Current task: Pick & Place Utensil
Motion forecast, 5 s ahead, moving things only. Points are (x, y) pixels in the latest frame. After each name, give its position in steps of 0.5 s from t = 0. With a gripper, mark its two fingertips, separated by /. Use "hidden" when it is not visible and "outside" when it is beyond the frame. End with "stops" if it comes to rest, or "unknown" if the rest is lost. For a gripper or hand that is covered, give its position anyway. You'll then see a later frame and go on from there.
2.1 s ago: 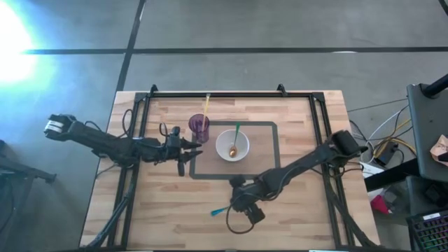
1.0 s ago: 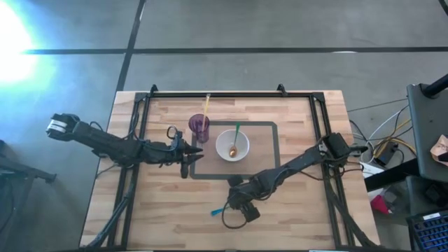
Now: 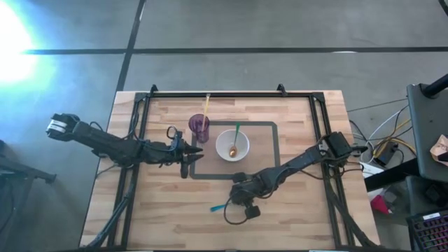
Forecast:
teal-handled fork: (230, 204) (234, 207) (237, 195) (243, 164) (243, 145) (238, 136) (232, 136) (228, 137) (224, 139) stops
robot's right gripper: (237, 203)/(237, 203) (240, 205)/(240, 205) (241, 195)/(241, 195) (245, 163)/(245, 163) (243, 145)/(243, 145) (238, 137)/(238, 137) (231, 138)/(231, 138) (227, 138)/(227, 138) stops

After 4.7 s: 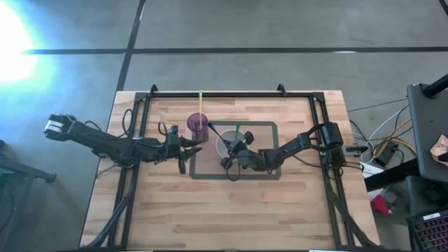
teal-handled fork: (223, 140) (225, 138) (225, 140) (225, 145) (223, 146) (221, 146) (221, 146) (221, 146) (225, 150) (228, 157) (230, 162)
robot's left gripper: (201, 143)/(202, 148) (201, 142)/(203, 147) (207, 142)/(208, 147) (214, 143)/(215, 148) (220, 144)/(222, 148) (222, 145)/(222, 147) (222, 146)/(222, 146) (222, 147)/(222, 147) (226, 152)/(226, 152) (231, 162)/(231, 162) (231, 165)/(231, 165)
robot's right gripper: (224, 141)/(224, 141) (226, 139)/(226, 139) (227, 140)/(228, 140) (225, 145)/(225, 145) (222, 148)/(222, 148) (222, 148)/(222, 148) (222, 148)/(222, 148) (222, 151)/(225, 147) (232, 158)/(235, 149) (235, 161)/(236, 152) (227, 165)/(227, 156)

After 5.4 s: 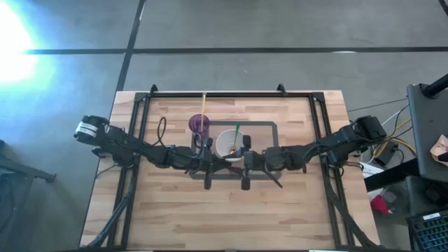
teal-handled fork: (230, 162) (231, 162) (231, 162) (235, 158) (249, 145) (261, 133) (261, 130) (252, 131) (245, 134) stops
robot's right gripper: (222, 166)/(223, 158) (222, 159)/(222, 159) (222, 159)/(222, 159) (226, 159)/(226, 159) (242, 144)/(242, 144) (260, 124)/(260, 124) (267, 117)/(267, 117) (256, 118)/(256, 118) (249, 121)/(249, 121) stops

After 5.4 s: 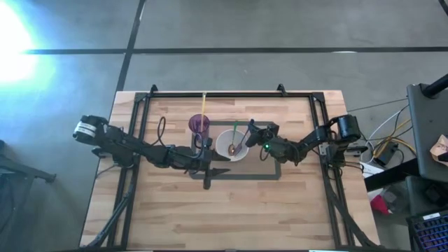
robot's left gripper: (230, 161)/(231, 170) (230, 161)/(231, 170) (230, 161)/(231, 170) (230, 161)/(230, 170) (224, 158)/(224, 167) (206, 147)/(205, 153) (189, 148)/(189, 148) (179, 149)/(179, 149) stops
robot's right gripper: (249, 124)/(249, 124) (248, 125)/(249, 125) (246, 126)/(250, 124) (246, 127)/(252, 125) (245, 128)/(249, 125) (248, 135)/(250, 129) (264, 133)/(265, 129) (277, 127)/(277, 127) (278, 124)/(278, 124) (280, 115)/(280, 115) (279, 123)/(279, 123)

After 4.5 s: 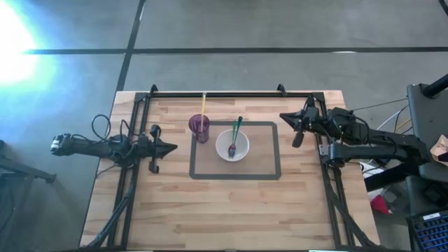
robot's right gripper: (280, 115)/(280, 115) (279, 123)/(279, 123) (280, 129)/(280, 129) (283, 132)/(283, 132) stops

